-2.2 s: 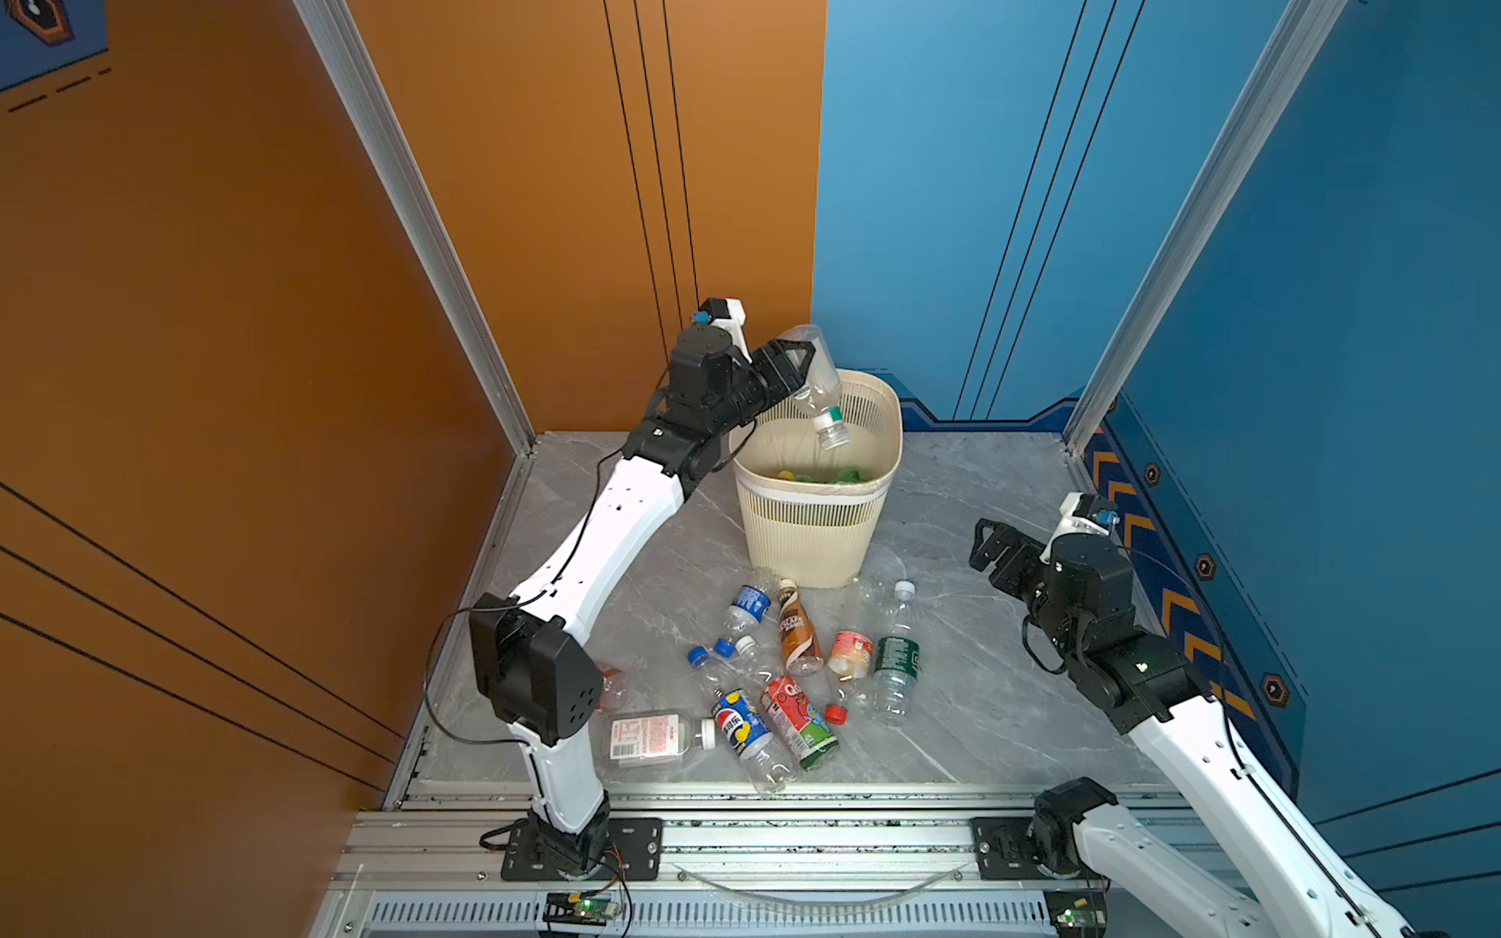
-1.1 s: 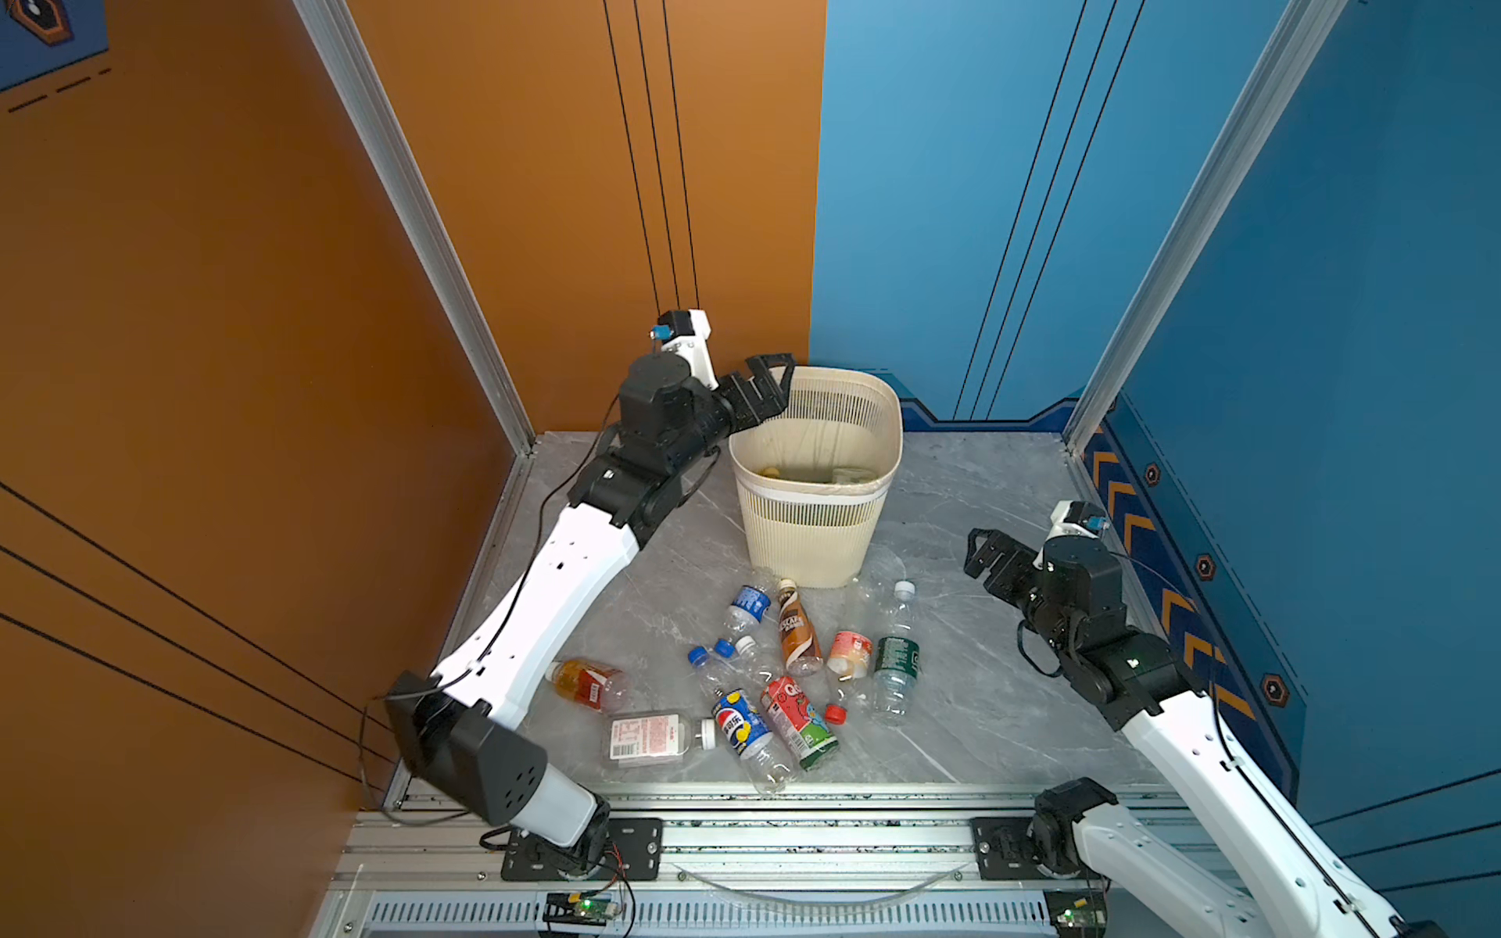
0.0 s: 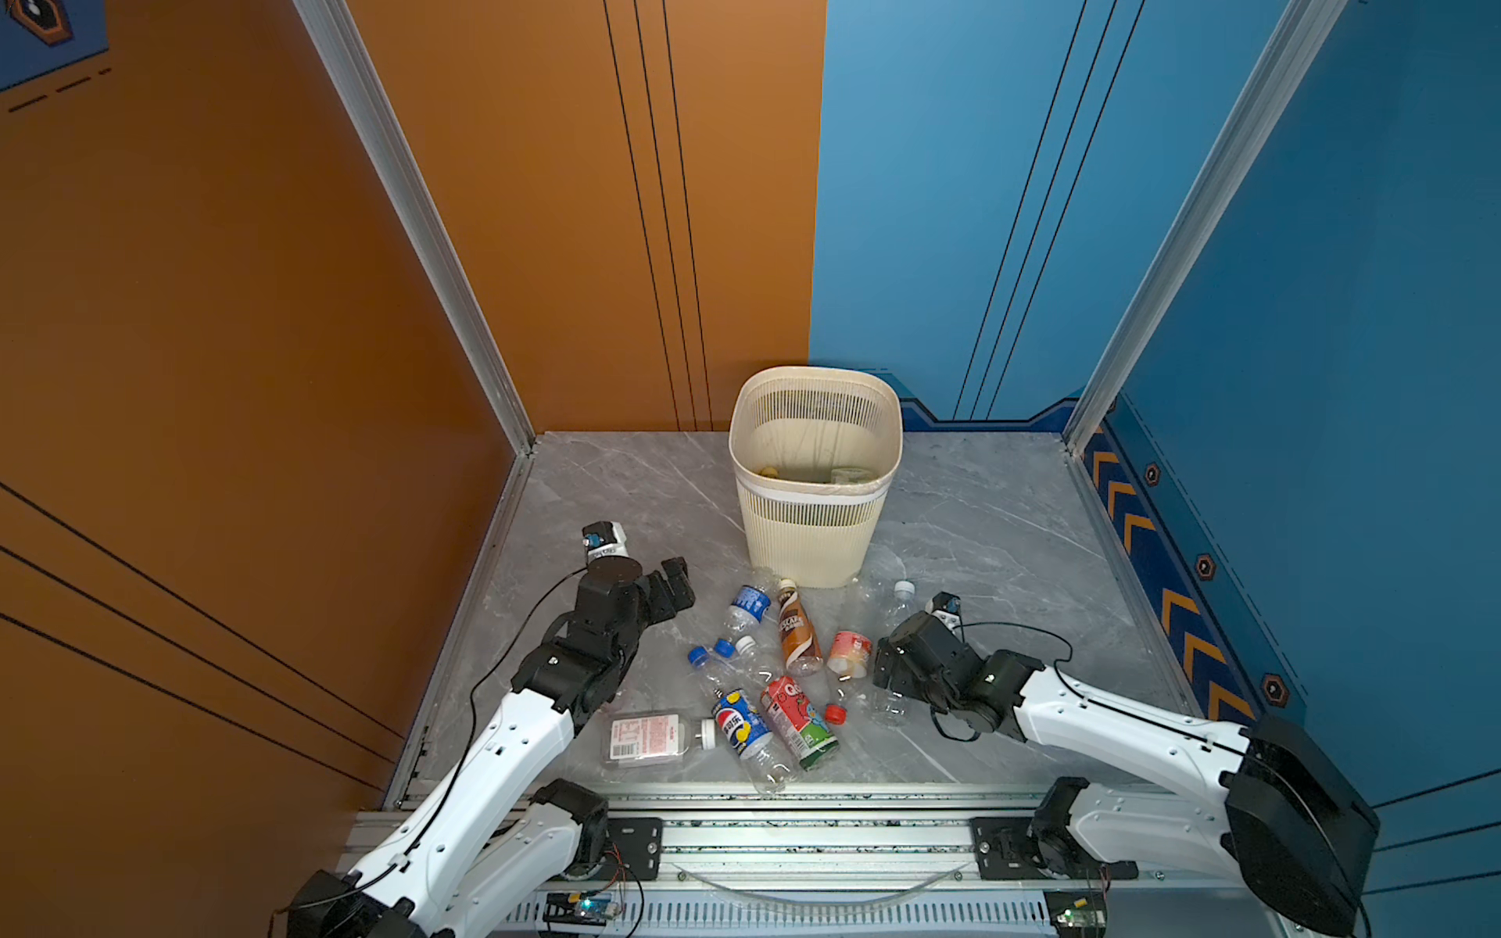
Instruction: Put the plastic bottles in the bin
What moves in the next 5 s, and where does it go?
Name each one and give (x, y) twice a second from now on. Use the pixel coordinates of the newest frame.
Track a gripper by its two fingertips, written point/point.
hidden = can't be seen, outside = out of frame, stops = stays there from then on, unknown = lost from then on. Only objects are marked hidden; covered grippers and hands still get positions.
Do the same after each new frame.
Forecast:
water bottle with dark green label: (898, 652) (903, 638) (935, 584) (945, 434) (851, 378) (819, 396) (803, 439) (795, 471) stops
robot's left gripper: (626, 581)/(683, 562) (619, 587)/(674, 564) (613, 592)/(666, 567) (610, 597)/(661, 569) (600, 603)/(651, 574) (600, 604)/(651, 574) (602, 610)/(652, 578) (608, 615)/(657, 584) (673, 602)/(726, 593) (708, 605)/(759, 610) (715, 600)/(765, 606)
robot's right gripper: (879, 659)/(935, 676) (885, 658)/(921, 670) (921, 610)/(955, 624) (923, 457)/(961, 463) (838, 410)/(873, 400) (822, 432)/(852, 413) (820, 433)/(877, 401) (897, 505)/(960, 498) (937, 534)/(997, 548) (966, 538)/(1024, 560) (978, 538)/(1036, 564)

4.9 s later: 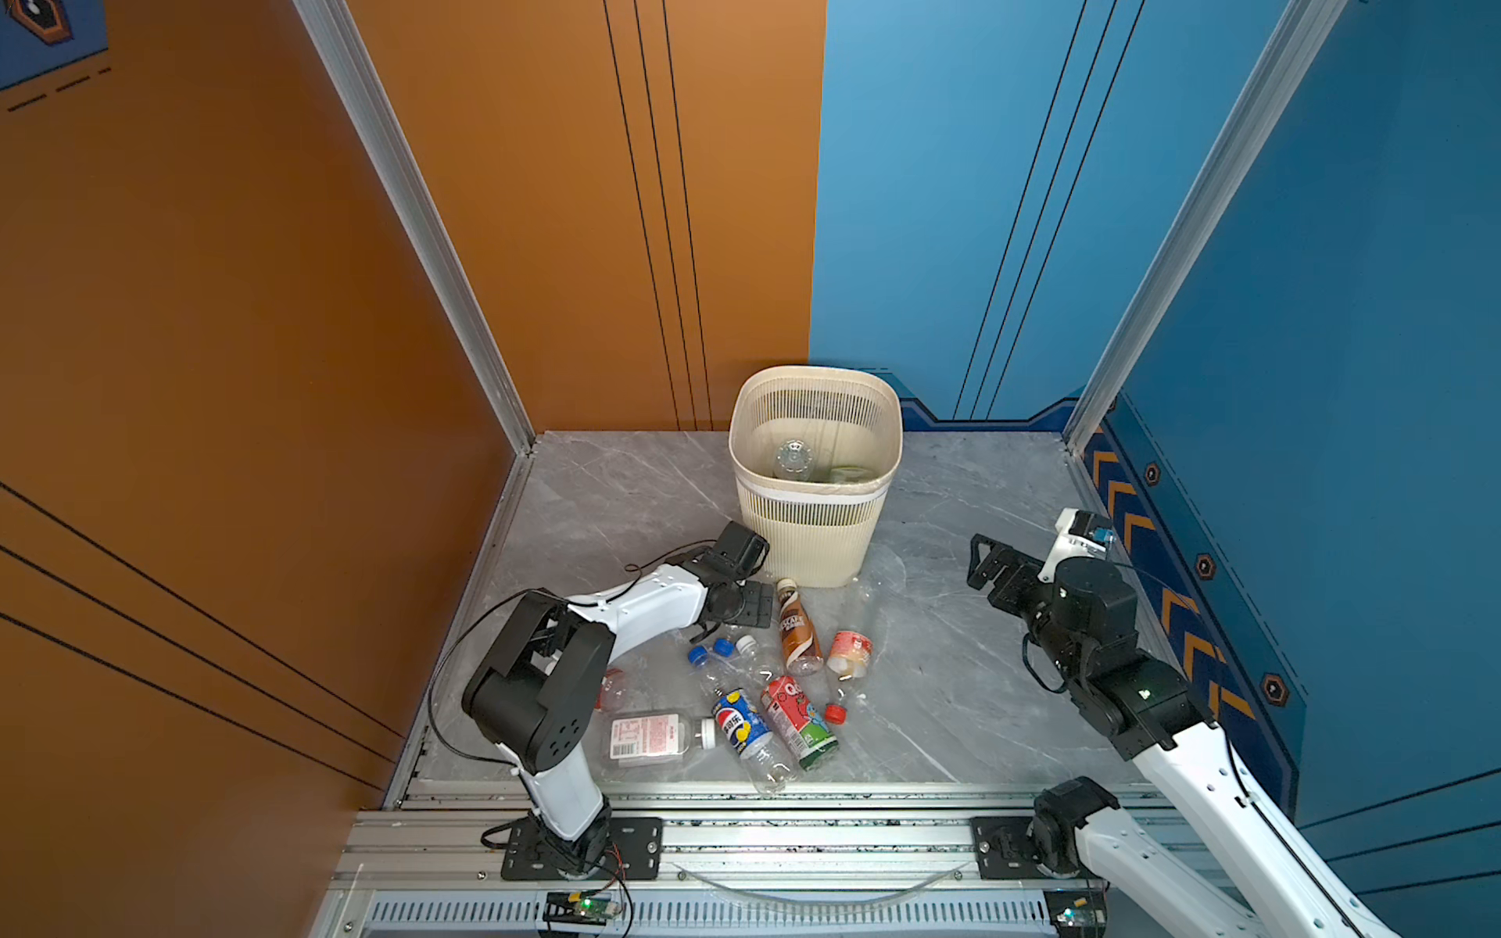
water bottle with dark green label: (795, 471) (795, 471) (795, 471) (795, 471) (799, 470) (813, 465) (820, 460) stops
small bottle with blue label: (746, 610) (729, 598) (697, 557) (674, 460) (732, 406) (761, 450) hidden hidden hidden hidden hidden
clear bottle with red cap: (851, 650) (851, 650) (851, 650) (851, 650) (851, 650) (851, 650) (851, 650) (851, 650) (851, 650) (853, 649) (879, 630)
robot's left gripper: (714, 603)/(764, 609) (710, 593)/(743, 595) (671, 550)/(702, 544) (647, 451)/(678, 445) (744, 366)/(774, 368) (749, 382)/(798, 388) (701, 385)/(766, 392) (629, 571)/(689, 562) (617, 573)/(676, 558) (610, 584)/(668, 566) (608, 588)/(664, 568)
robot's right gripper: (976, 539)/(1033, 564) (983, 538)/(1040, 564) (984, 537)/(1040, 564) (983, 540)/(1038, 567) (989, 540)/(1044, 569) (993, 543)/(1048, 572) (981, 547)/(1035, 577) (910, 581)/(964, 605) (839, 619)/(895, 635) (836, 628)/(888, 645) (849, 626)/(880, 638)

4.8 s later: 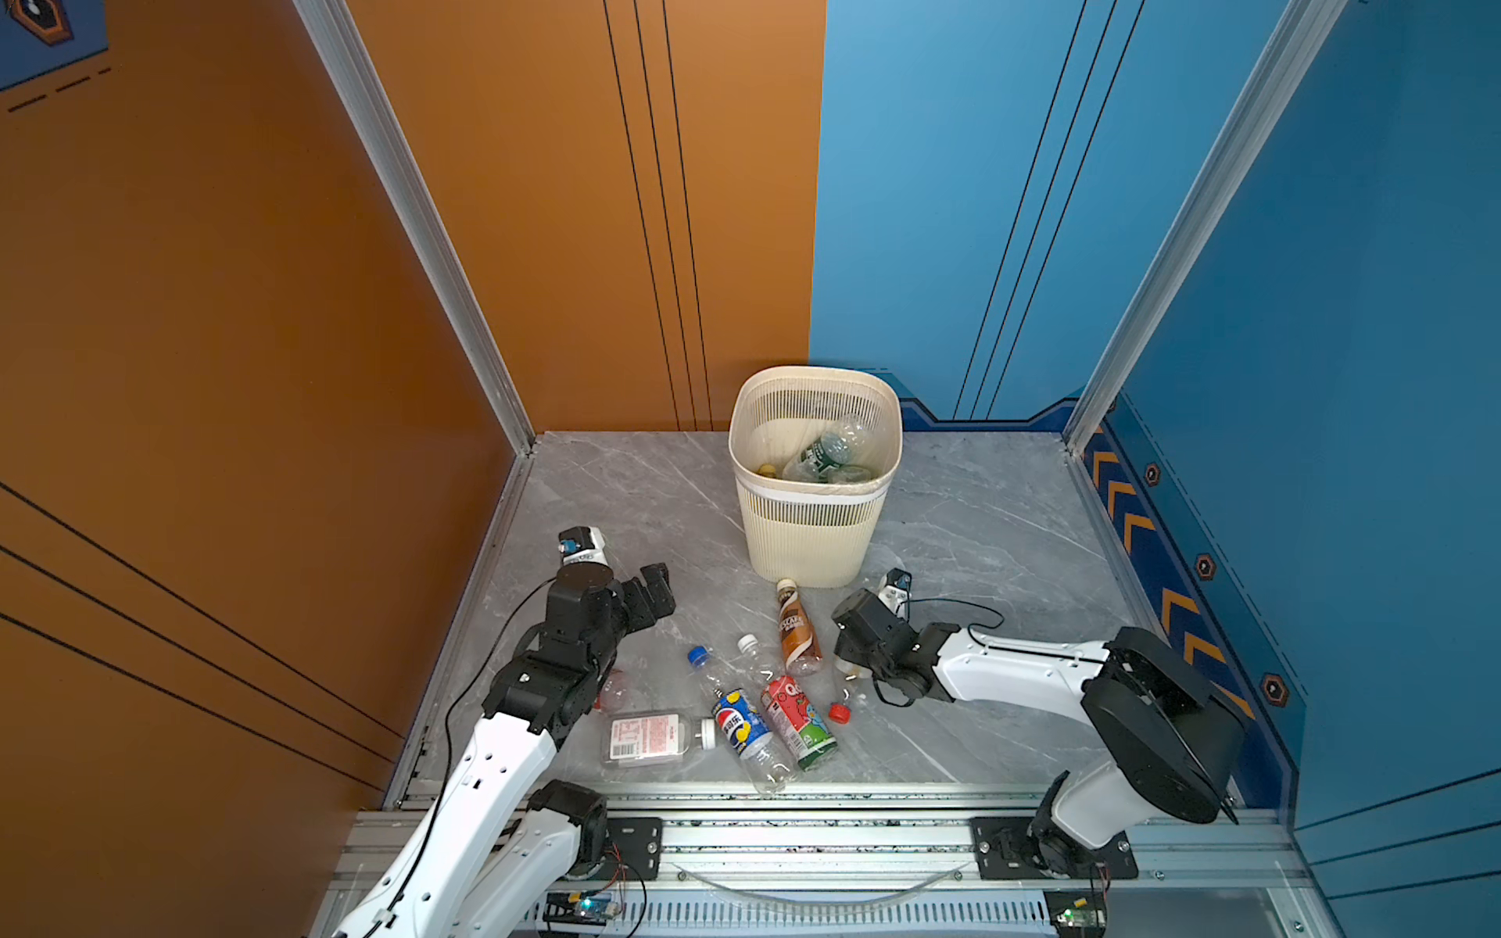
clear bottle with red cap: (856, 647) (913, 604) (966, 561) (945, 448) (848, 383) (823, 391) (774, 455) stops
robot's left gripper: (608, 588)/(664, 568) (610, 593)/(664, 571) (612, 593)/(665, 570) (612, 593)/(664, 569) (609, 598)/(661, 574) (604, 602)/(656, 576) (608, 605)/(659, 578) (598, 622)/(651, 590) (557, 678)/(603, 627) (556, 718)/(594, 663) (578, 708)/(606, 660)
robot's right gripper: (845, 629)/(879, 642) (865, 602)/(895, 615) (954, 544)/(985, 563) (930, 430)/(960, 448) (828, 363)/(857, 379) (805, 363)/(844, 386) (842, 389)/(898, 412) (929, 550)/(984, 575) (938, 542)/(988, 570) stops

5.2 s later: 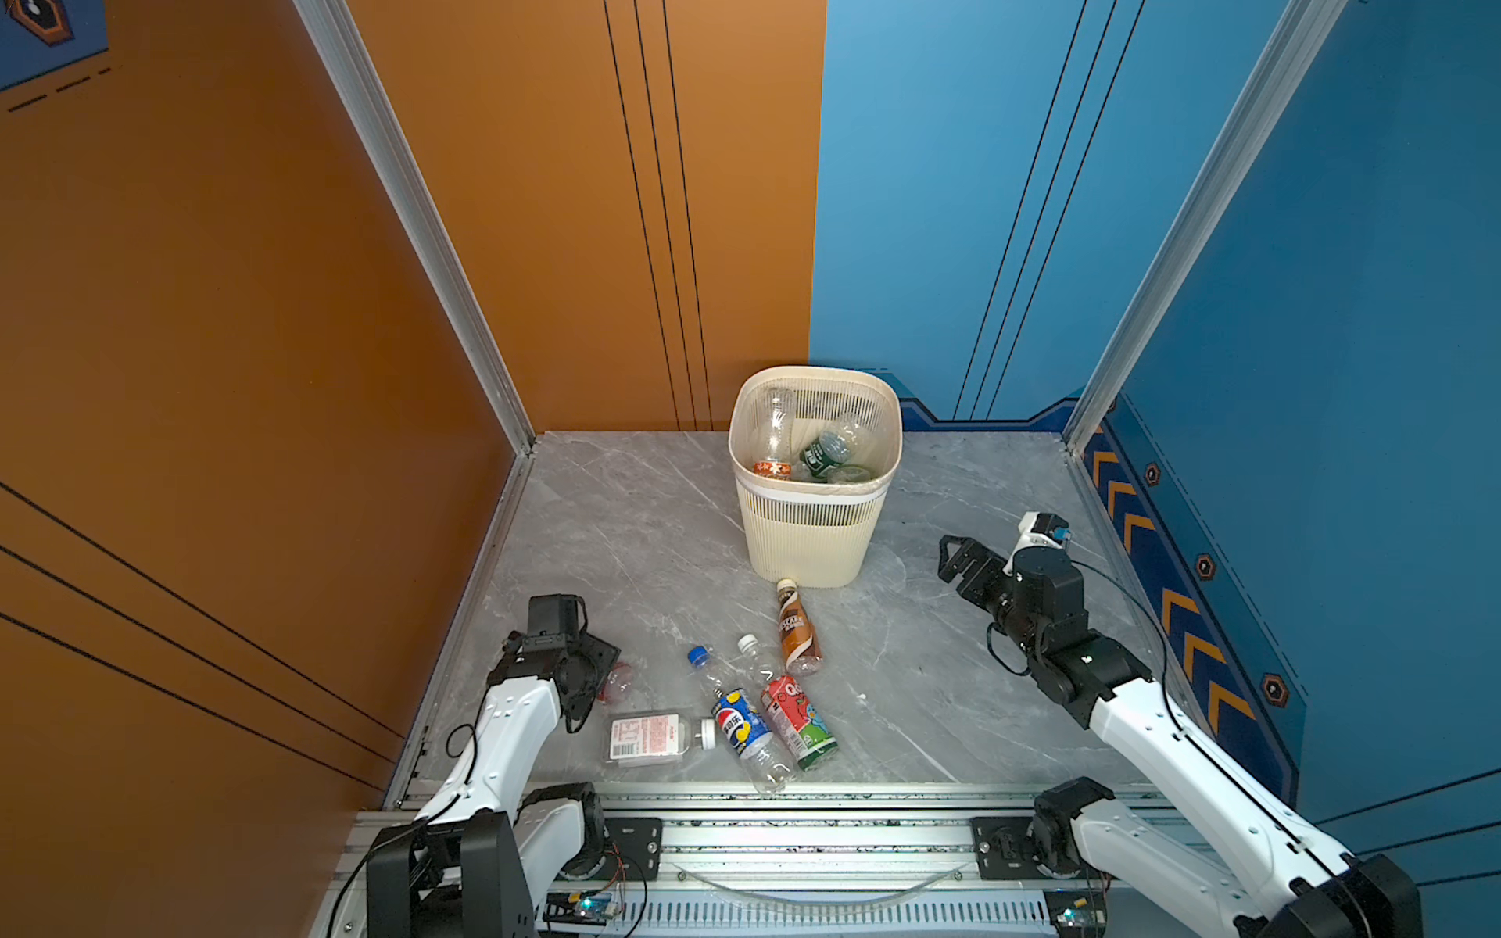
amber tea bottle: (591, 673) (592, 624) (660, 504) (748, 396) (787, 415) (809, 474) stops
robot's left gripper: (589, 692)/(607, 656) (594, 659)/(607, 629) (644, 502)/(669, 484) (745, 396)/(777, 393) (770, 404)/(803, 403) (765, 411)/(821, 412) (669, 509)/(728, 506) (634, 559)/(692, 544) (610, 571)/(665, 550) stops
robot's right gripper: (944, 540)/(992, 569) (945, 540)/(992, 569) (946, 543)/(993, 573) (959, 546)/(1006, 577) (960, 547)/(1008, 579) (960, 547)/(1008, 580) (946, 555)/(994, 586) (859, 589)/(914, 603) (775, 641)/(826, 637) (787, 641)/(830, 638) (808, 639)/(841, 639)

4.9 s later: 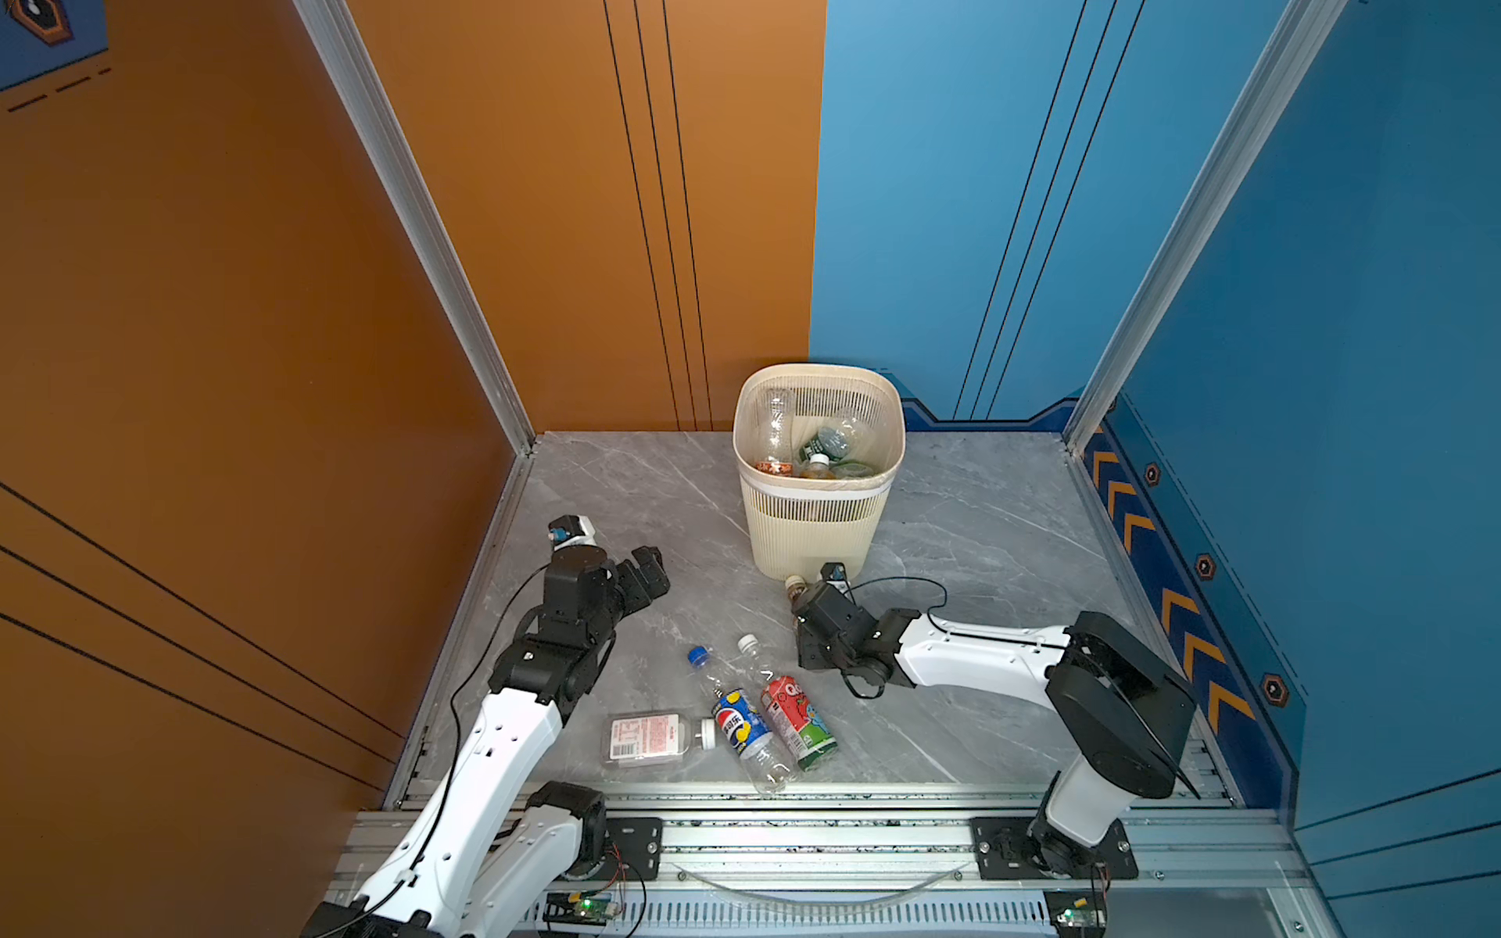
brown coffee bottle: (807, 624) (823, 614) (907, 593) (997, 499) (894, 392) (870, 399) (851, 444) stops
robot's left gripper: (605, 578)/(657, 552) (604, 579)/(656, 552) (603, 583)/(653, 554) (599, 587)/(648, 556) (596, 596)/(645, 564) (600, 599)/(647, 566) (604, 616)/(652, 581) (629, 660)/(676, 624) (684, 705)/(731, 674) (711, 734)/(758, 708) (724, 750)/(767, 725)
robot's right gripper: (801, 639)/(835, 638) (816, 633)/(848, 633) (886, 621)/(918, 624) (978, 520)/(1011, 530) (879, 412)/(911, 416) (851, 415)/(893, 419) (900, 436)/(963, 446) (927, 503)/(986, 521) (940, 517)/(997, 538) (957, 532)/(1013, 553) (973, 537)/(1028, 560)

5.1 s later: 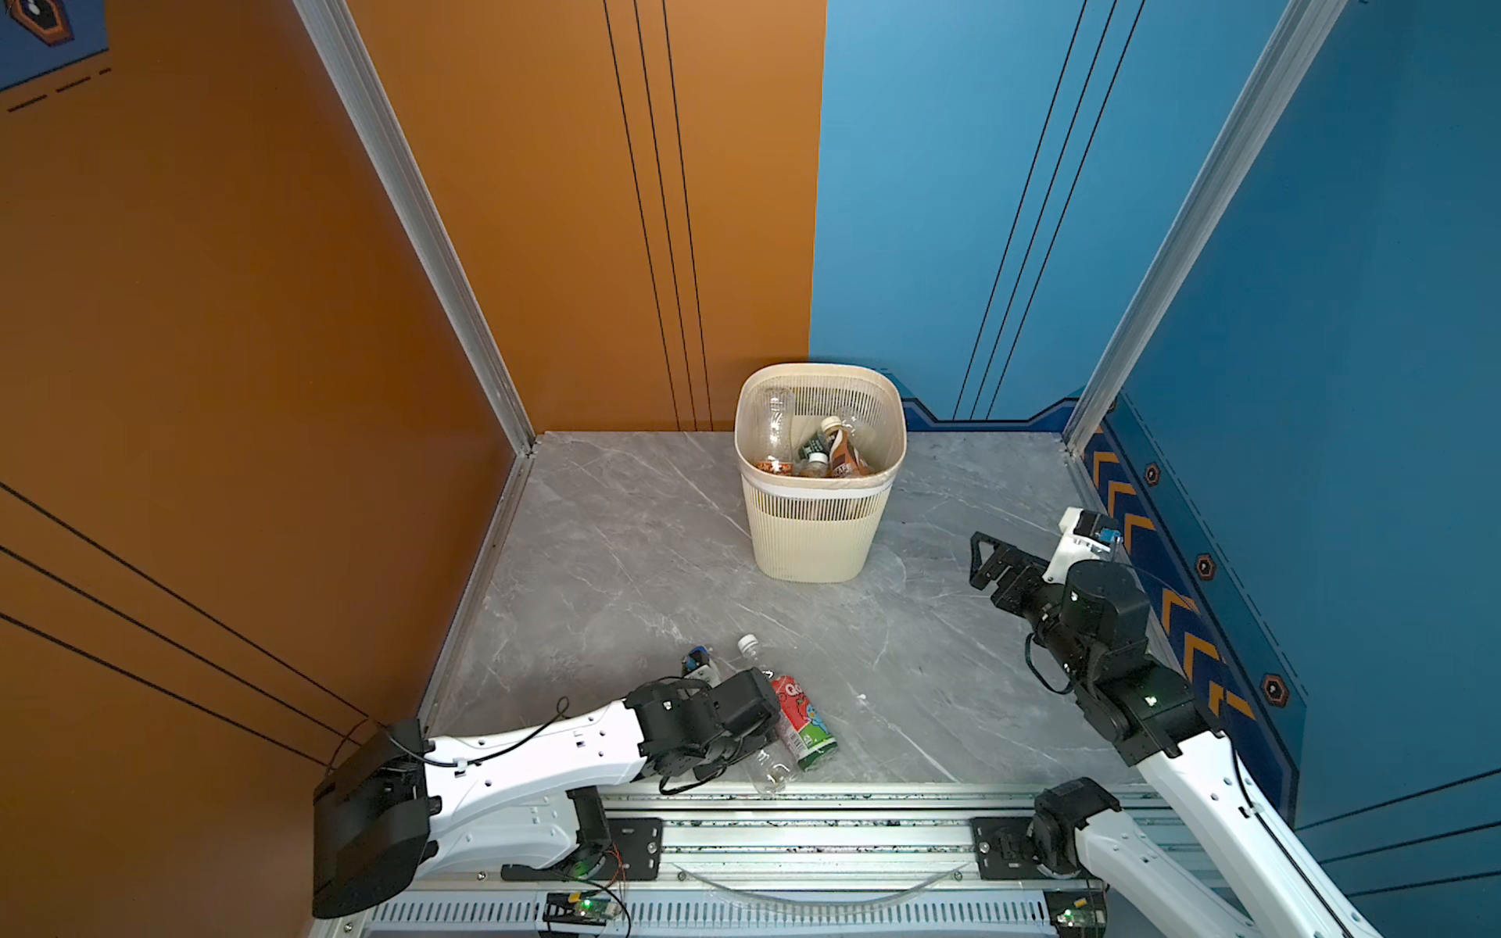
Pepsi bottle: (741, 722) (750, 708) (747, 630) (737, 483) (797, 388) (838, 390) (841, 426) (821, 433) (812, 435) stops
robot's left gripper: (728, 748)/(770, 723) (746, 724)/(776, 704) (745, 663)/(771, 647) (736, 500)/(763, 486) (805, 396)/(832, 385) (835, 403)/(865, 390) (791, 397)/(844, 379) (669, 518)/(731, 512) (620, 561)/(681, 547) (607, 571)/(667, 553) (598, 578)/(656, 557)
robot's right gripper: (975, 537)/(1030, 560) (979, 535)/(1034, 561) (967, 534)/(1022, 559) (963, 525)/(1016, 551) (970, 525)/(1024, 552) (977, 526)/(1031, 554) (978, 526)/(1033, 554) (955, 536)/(1010, 560) (829, 629)/(887, 622) (772, 712)/(828, 688) (775, 718)/(814, 702)

